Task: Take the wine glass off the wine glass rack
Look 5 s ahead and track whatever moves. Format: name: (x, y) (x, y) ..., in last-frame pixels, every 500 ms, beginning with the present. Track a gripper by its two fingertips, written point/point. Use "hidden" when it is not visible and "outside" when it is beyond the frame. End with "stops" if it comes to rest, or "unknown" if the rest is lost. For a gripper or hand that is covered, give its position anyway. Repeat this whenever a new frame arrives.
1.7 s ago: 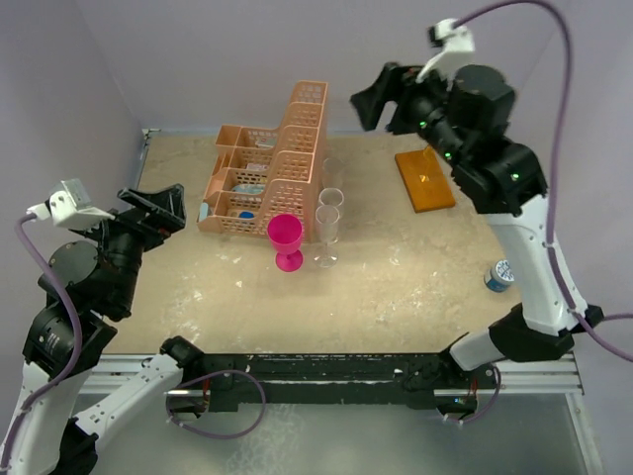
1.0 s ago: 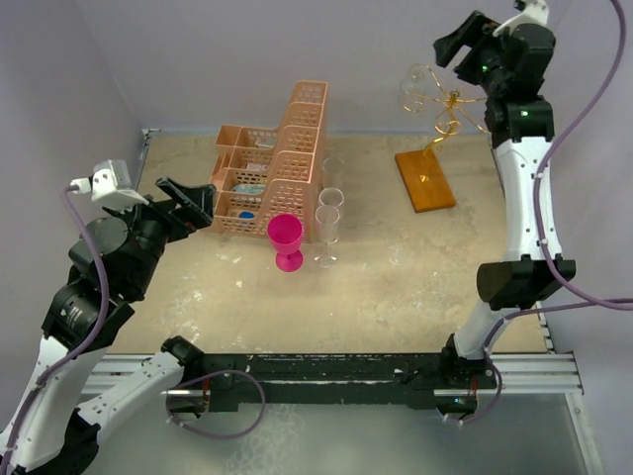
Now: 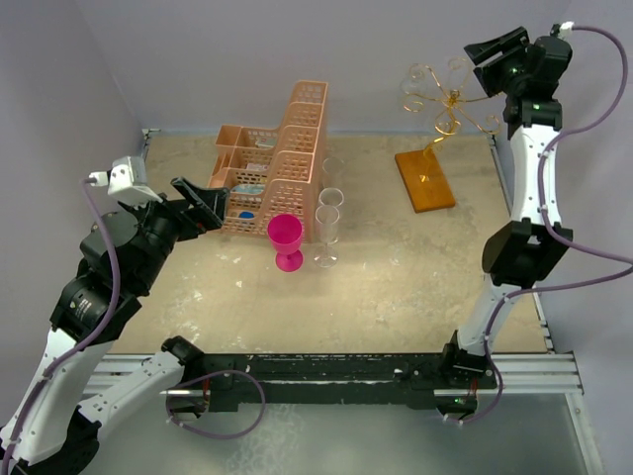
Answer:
robot's right gripper: (467, 48)/(475, 68) (465, 51)/(470, 68) (464, 55)/(467, 71) (465, 54)/(468, 69) (464, 61)/(466, 75) (464, 61)/(465, 73) (464, 62)/(464, 71) (464, 61)/(464, 68) (464, 61)/(464, 66) stops

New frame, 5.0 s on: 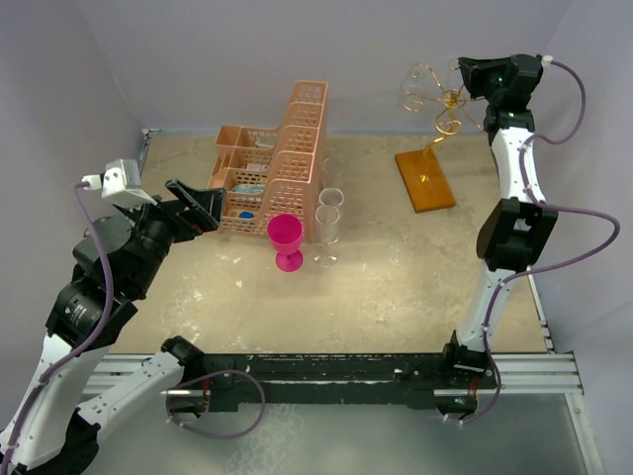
clear wine glass: (450, 87) (450, 87) (451, 85) (456, 83) (461, 80) (455, 77) (450, 74) (444, 71) (427, 59) (408, 46) (372, 51)
robot's right gripper: (461, 61)/(461, 63) (463, 61)/(462, 61) (468, 61)/(468, 61) (474, 61)/(474, 61) (484, 53)/(484, 53) (477, 55)/(477, 55) (458, 54)/(458, 54) (455, 41)/(455, 41) (454, 21)/(454, 21) (426, 9)/(426, 9) (394, 18)/(394, 18)

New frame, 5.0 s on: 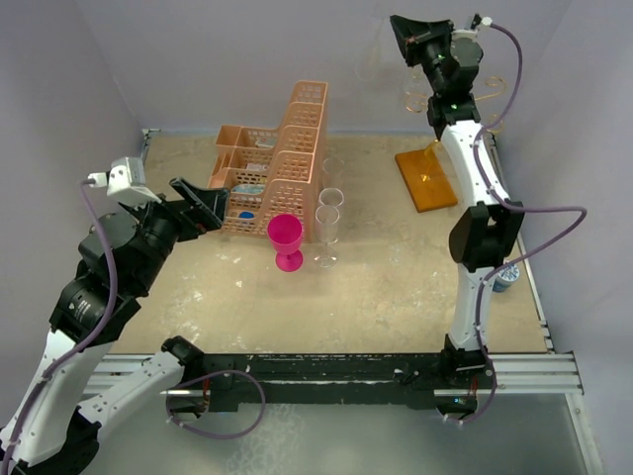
clear wine glass: (372, 51) (379, 90) (385, 129) (391, 150) (389, 167) (389, 175) (389, 176) (381, 171) (365, 153) (348, 122) (349, 131)
robot's left gripper: (192, 199)/(228, 189) (220, 196)/(253, 186) (255, 184)/(283, 174) (309, 176)/(326, 166) (361, 172)/(374, 164) (381, 168)/(385, 165) (385, 169)/(388, 167) (388, 170)/(388, 170) (356, 139)/(356, 139) (310, 110)/(309, 110) (294, 124)/(294, 124)
robot's right gripper: (393, 18)/(393, 18) (400, 38)/(400, 38) (400, 112)/(400, 112) (403, 144)/(403, 144) (399, 156)/(399, 156) (397, 158)/(397, 158) (397, 160)/(397, 160) (397, 160)/(397, 160) (399, 149)/(422, 141) (385, 171)/(391, 149) (394, 177)/(391, 144)

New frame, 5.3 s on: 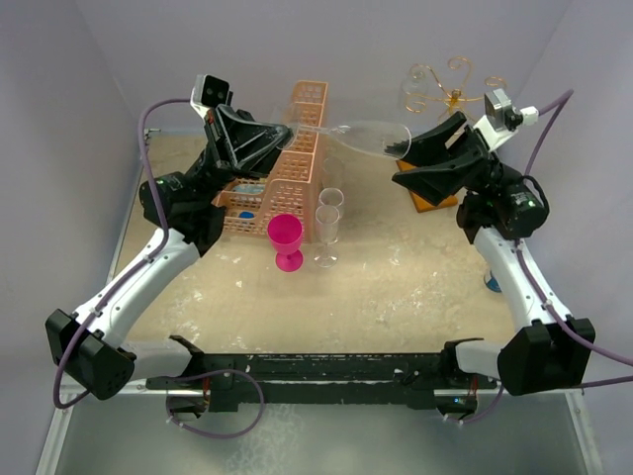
clear wine glass: (348, 134) (342, 135) (337, 137) (290, 194) (254, 249) (299, 266) (309, 265) (310, 267) (305, 265) (304, 263) (311, 262)
robot's left gripper: (288, 128)/(287, 127) (295, 141)/(266, 133) (266, 176)/(263, 173) (100, 178)/(132, 162) (72, 189)/(111, 166) (125, 194)/(166, 175) (236, 248)/(257, 239) (276, 262)/(288, 256) (272, 264)/(284, 258) (270, 269)/(285, 262) (286, 262)/(308, 276)
robot's right gripper: (395, 173)/(387, 149) (388, 155)/(388, 154) (388, 152)/(388, 151) (312, 130)/(312, 130) (260, 257)/(260, 257) (316, 280)/(316, 279) (324, 273)/(325, 273) (322, 275)/(323, 275) (315, 275)/(321, 271) (320, 265)/(320, 265) (329, 265)/(329, 265)

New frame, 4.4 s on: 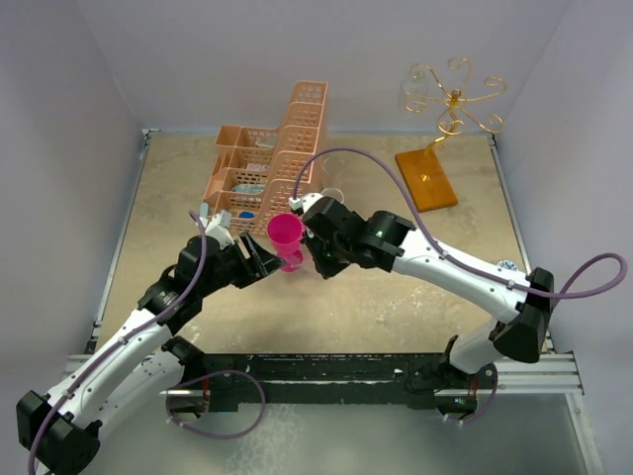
clear wine glass: (303, 263) (310, 262) (316, 261) (316, 261) hidden hidden hidden hidden (349, 259) (352, 258) (356, 256)
robot's left gripper: (269, 269)/(283, 262) (286, 266)/(308, 278) (303, 253)/(321, 283) (316, 255)/(326, 290) (321, 249)/(330, 279) (323, 249)/(332, 280) (327, 254)/(334, 277) (329, 254)/(336, 275) (324, 257)/(333, 274) (308, 249)/(325, 272) (295, 253)/(316, 272)
robot's right gripper: (319, 267)/(319, 266) (329, 265)/(329, 264) (329, 273)/(329, 273) (328, 274)/(329, 274) (330, 274)/(330, 274) (331, 273)/(331, 273) (333, 273)/(333, 273) (330, 271)/(337, 266) (325, 245)/(344, 238) (358, 210)/(388, 215) (368, 209)/(388, 210)

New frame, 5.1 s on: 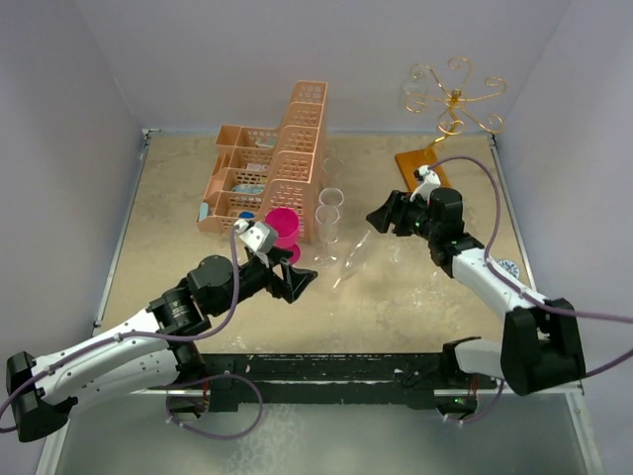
clear wine glass: (357, 255) (361, 258) (355, 270) (349, 282) (355, 275) (388, 233) (429, 221) (441, 234) (445, 230) stops
robot's left gripper: (294, 253)/(316, 271) (296, 255)/(317, 273) (294, 256)/(316, 275) (293, 257)/(314, 276) (293, 257)/(314, 276) (288, 248)/(311, 264) (288, 247)/(312, 262) (282, 245)/(307, 259) (282, 238)/(308, 252) (288, 213)/(319, 225) (316, 156)/(347, 160)
robot's right gripper: (367, 217)/(386, 217) (365, 229)/(377, 228) (361, 243)/(367, 242) (361, 254)/(365, 255) (363, 258)/(363, 258) (397, 197)/(397, 197) (444, 195)/(444, 195) (463, 207)/(463, 207) (462, 207)/(462, 207) (450, 201)/(463, 207) (437, 121)/(472, 131)

